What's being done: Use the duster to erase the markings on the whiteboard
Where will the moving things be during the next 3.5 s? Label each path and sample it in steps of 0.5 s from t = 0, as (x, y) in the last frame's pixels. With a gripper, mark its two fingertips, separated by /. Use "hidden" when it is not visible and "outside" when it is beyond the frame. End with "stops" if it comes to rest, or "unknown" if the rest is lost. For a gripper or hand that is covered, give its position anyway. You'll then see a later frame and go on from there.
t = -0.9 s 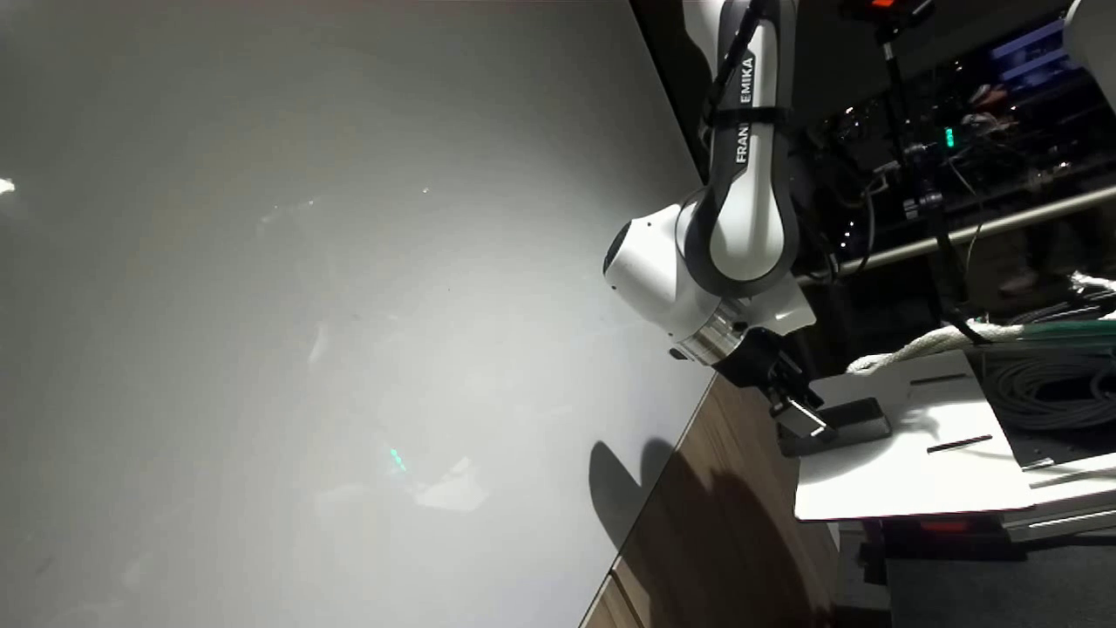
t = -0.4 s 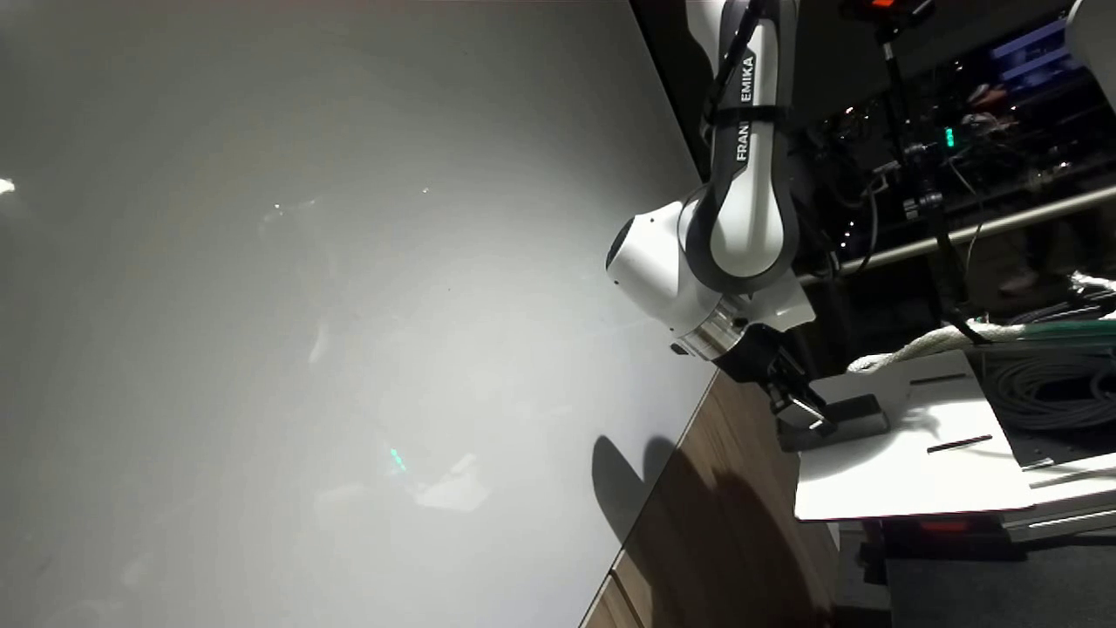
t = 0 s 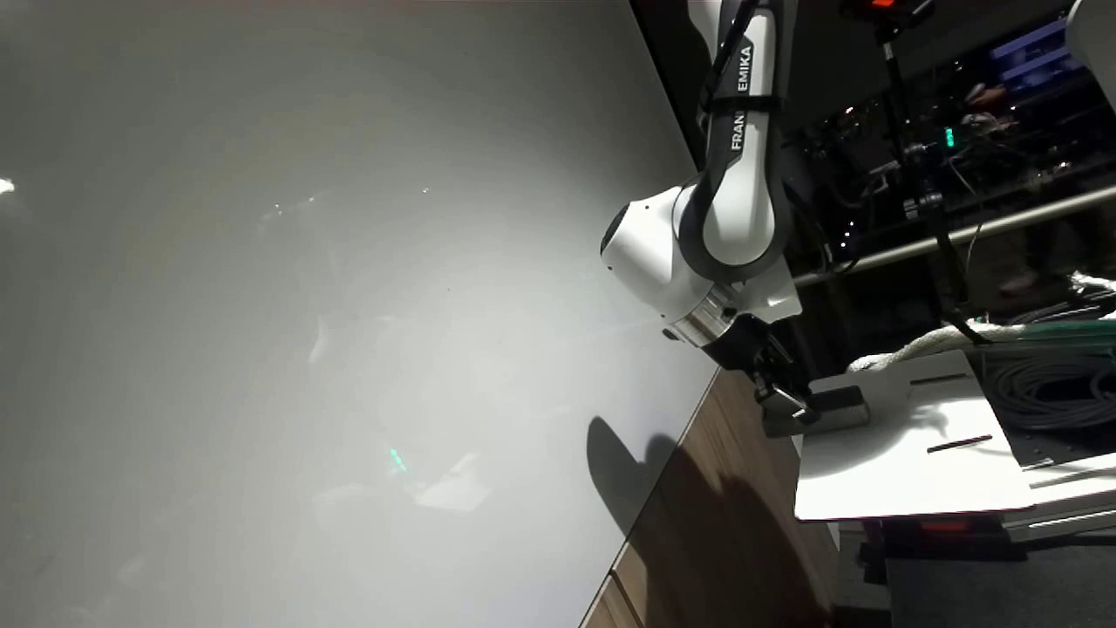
gripper: (804, 396)/(811, 419) (809, 389)/(815, 414) (798, 390)/(803, 415) (800, 398)/(804, 423) (813, 405)/(817, 428) (804, 390)/(811, 437) (760, 349)/(763, 394) (718, 271)/(714, 310)

